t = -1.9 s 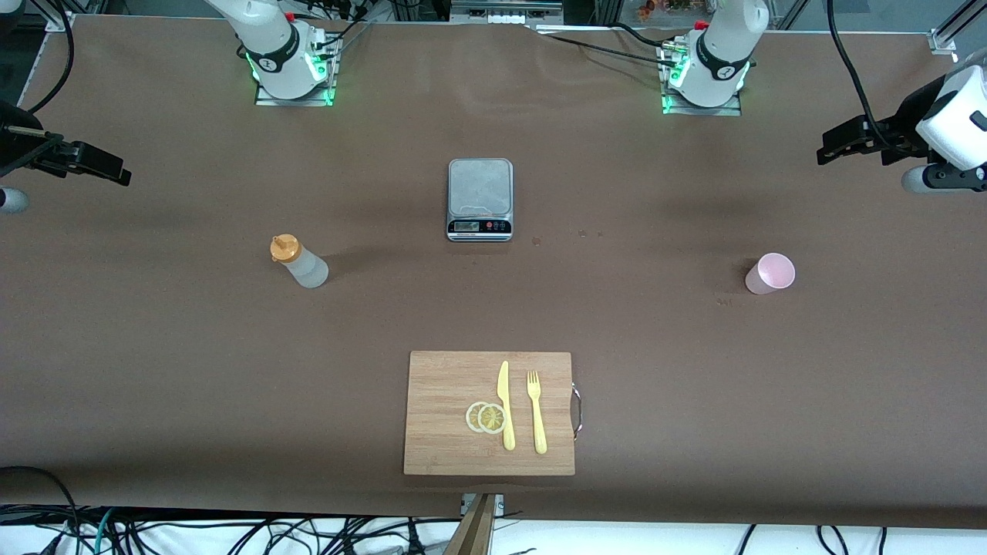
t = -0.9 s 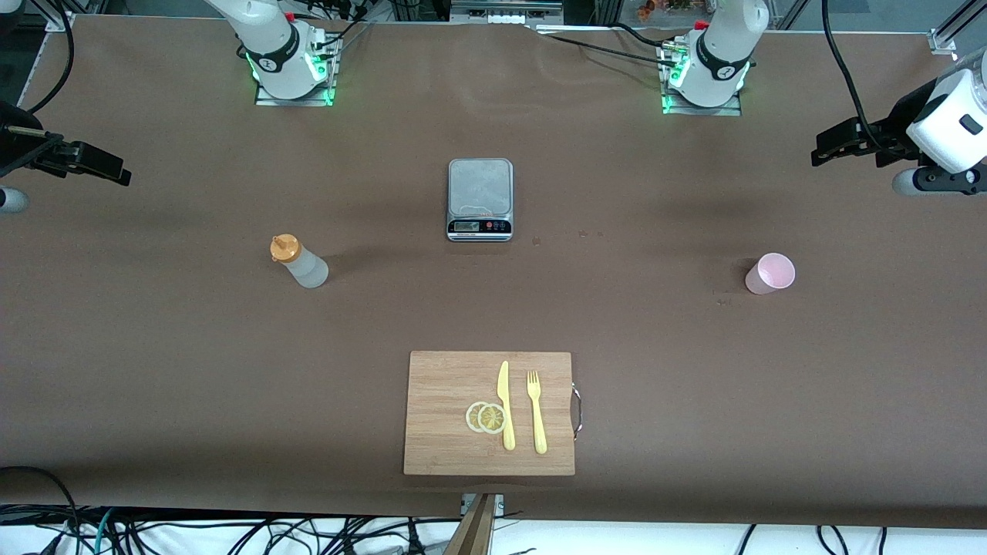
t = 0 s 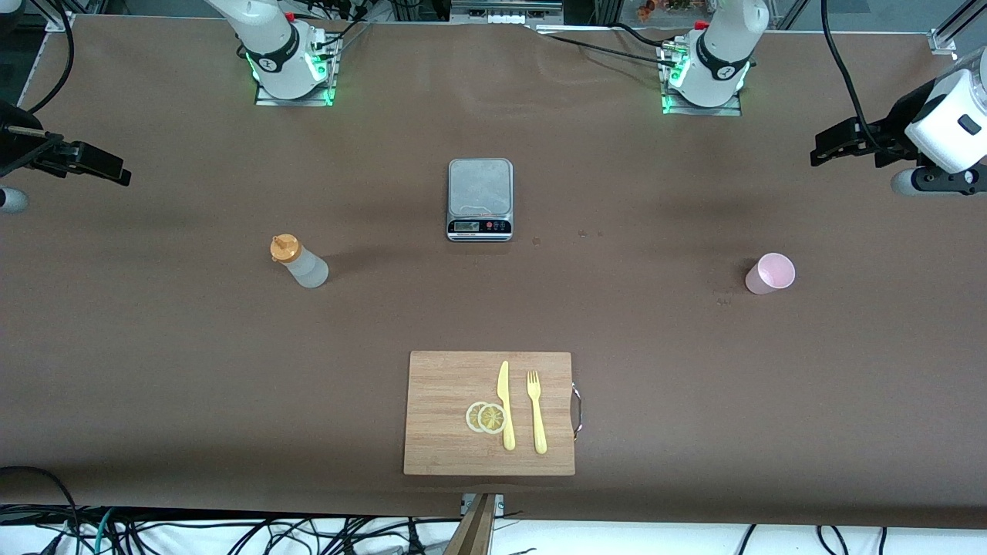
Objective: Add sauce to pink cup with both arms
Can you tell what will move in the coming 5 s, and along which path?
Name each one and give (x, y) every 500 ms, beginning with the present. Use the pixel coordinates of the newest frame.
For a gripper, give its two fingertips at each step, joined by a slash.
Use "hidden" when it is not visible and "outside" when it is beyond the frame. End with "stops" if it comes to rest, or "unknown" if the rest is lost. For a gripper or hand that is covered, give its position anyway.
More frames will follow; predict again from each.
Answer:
pink cup: (770, 273) (770, 273) (770, 273) (770, 273) (770, 273) (770, 273) (770, 273) (770, 273) (771, 273) (707, 273) (626, 258)
robot's left gripper: (815, 159)/(874, 160) (813, 161)/(872, 162) (840, 199)/(894, 195) (832, 256)/(880, 256) (800, 296)/(844, 299) (784, 286)/(825, 289) (779, 270)/(819, 273) (780, 271)/(807, 273) (792, 272)/(792, 273) (763, 281)/(764, 282) (637, 256)/(638, 256)

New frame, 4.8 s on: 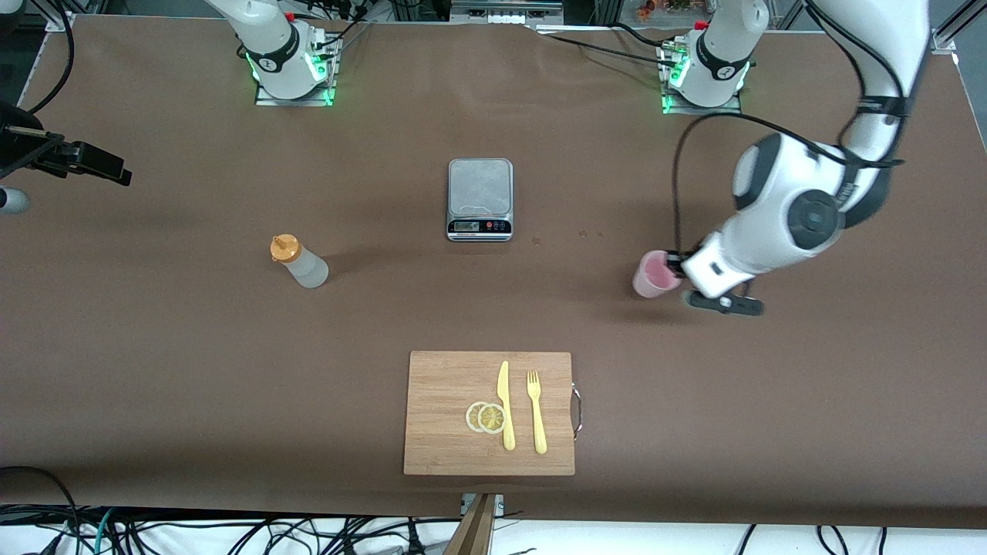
pink cup: (657, 273) (555, 224) (495, 182) (479, 176) stops
robot's left gripper: (676, 272)/(678, 272) (574, 219)/(575, 219) (509, 177)/(510, 177) (493, 168)/(494, 168) (492, 174)/(495, 174) (468, 174)/(499, 174) (511, 193)/(562, 192) (690, 207)/(748, 206) (818, 184)/(877, 186) stops
robot's right gripper: (68, 172)/(126, 179) (68, 172)/(126, 179) (68, 172)/(126, 180) (72, 175)/(129, 182) (131, 221)/(175, 201) (179, 266)/(189, 226) (244, 276)/(244, 233) (273, 273)/(275, 233) (301, 273)/(301, 234) (311, 272)/(310, 234) (317, 273)/(315, 238)

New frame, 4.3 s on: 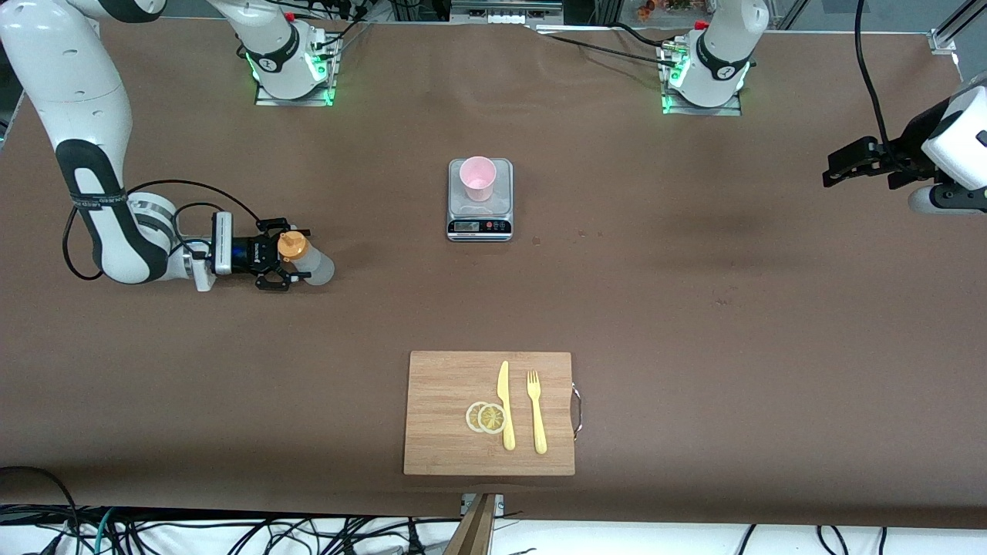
sauce bottle with orange cap: (307, 259) (308, 260) (310, 261) (311, 262) (323, 247) (346, 224) (373, 203) (393, 189) (400, 185) stops
robot's right gripper: (311, 272)/(310, 233) (313, 274)/(312, 236) (321, 270)/(319, 244) (325, 264)/(323, 249) (335, 256)/(331, 242) (349, 234)/(345, 219) (387, 211)/(385, 196) (402, 197)/(402, 182) stops

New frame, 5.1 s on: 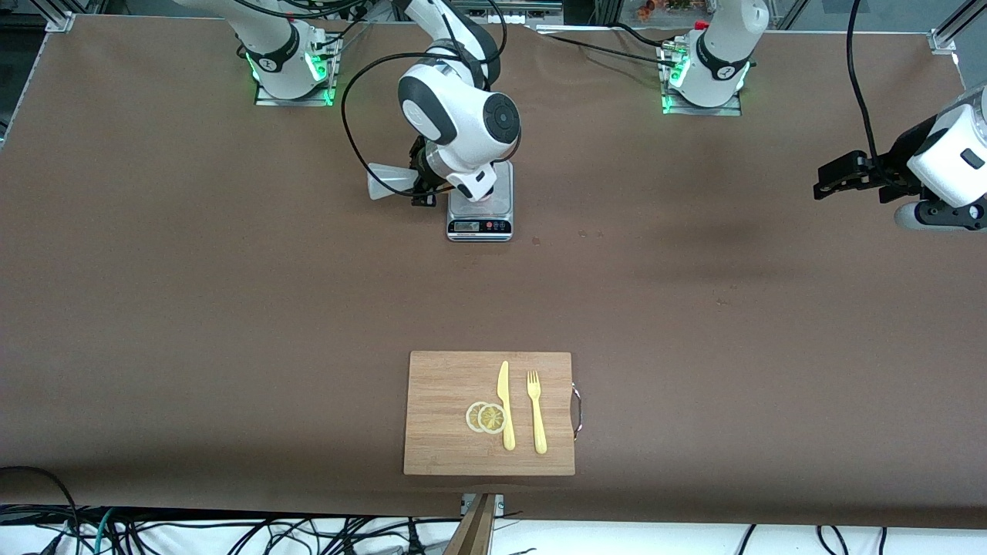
sauce bottle with orange cap: (407, 182) (404, 190) (401, 199) (388, 212) (355, 233) (322, 255) (302, 263) (296, 259) (290, 255) stops
robot's right gripper: (408, 191)/(407, 177) (407, 193)/(407, 178) (407, 206)/(407, 192) (400, 226)/(398, 211) (338, 263)/(335, 248) (331, 272)/(327, 258) (311, 260)/(308, 247) (302, 260)/(299, 241) (282, 271)/(274, 232) (221, 281)/(218, 238) (170, 273)/(190, 228)

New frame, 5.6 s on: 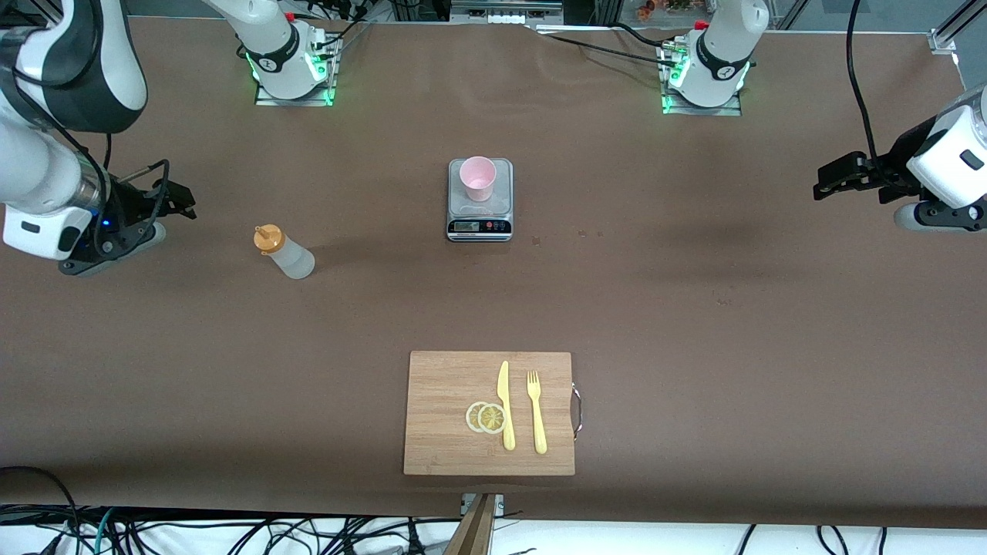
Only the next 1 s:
robot's right gripper: (138, 238)/(189, 214) (91, 192)/(151, 196) (59, 185)/(117, 194)

